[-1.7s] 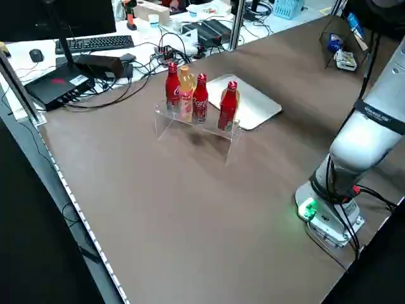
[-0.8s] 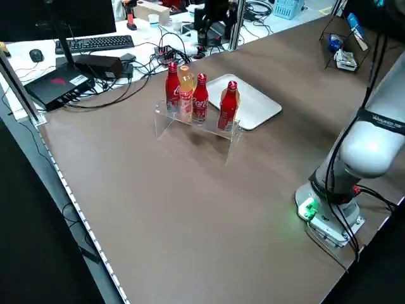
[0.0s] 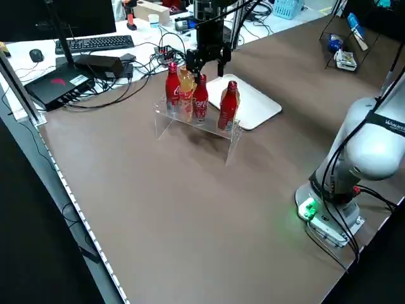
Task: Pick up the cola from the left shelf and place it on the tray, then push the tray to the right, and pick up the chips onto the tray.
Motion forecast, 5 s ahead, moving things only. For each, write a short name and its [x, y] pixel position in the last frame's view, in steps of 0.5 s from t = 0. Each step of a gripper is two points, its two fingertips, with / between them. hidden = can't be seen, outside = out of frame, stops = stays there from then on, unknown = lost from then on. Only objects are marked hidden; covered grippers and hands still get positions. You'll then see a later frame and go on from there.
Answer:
red cola bottle: [200, 99] [200, 98] [201, 98] [201, 97] [202, 82] [207, 69] [227, 66] [238, 67] [242, 72] [242, 77] [241, 82]
left gripper: [197, 80]/[221, 75] [198, 81]/[217, 77] [199, 82]/[213, 78] [199, 82]/[209, 79] [201, 63]/[211, 60] [207, 48]/[216, 45] [227, 45]/[234, 43] [237, 49]/[243, 48] [242, 59]/[247, 56] [233, 61]/[242, 55] [225, 64]/[238, 57]

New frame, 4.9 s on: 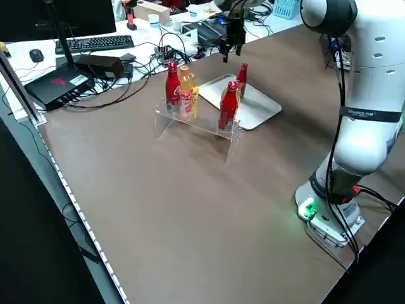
red cola bottle: [241, 82] [241, 82] [241, 82] [241, 81] [244, 80] [264, 75] [284, 71] [297, 68] stops
white rectangular tray: [240, 101] [240, 101] [240, 101] [240, 101] [243, 99] [262, 94] [281, 89] [294, 85] stops
teal chips packet: hidden hidden hidden hidden hidden hidden hidden [309, 65] [306, 73] [305, 77] [305, 77]
left gripper: [225, 62]/[239, 54] [222, 78]/[233, 72] [219, 95]/[227, 90] [216, 107]/[223, 104] [219, 105]/[226, 101] [241, 100]/[247, 96] [263, 94]/[268, 91] [269, 82]/[275, 79] [243, 57]/[255, 53] [229, 43]/[244, 39] outside
right gripper: outside outside outside outside outside outside outside [305, 60]/[311, 62] [301, 64]/[308, 67] [302, 56]/[310, 60] [307, 34]/[316, 38]

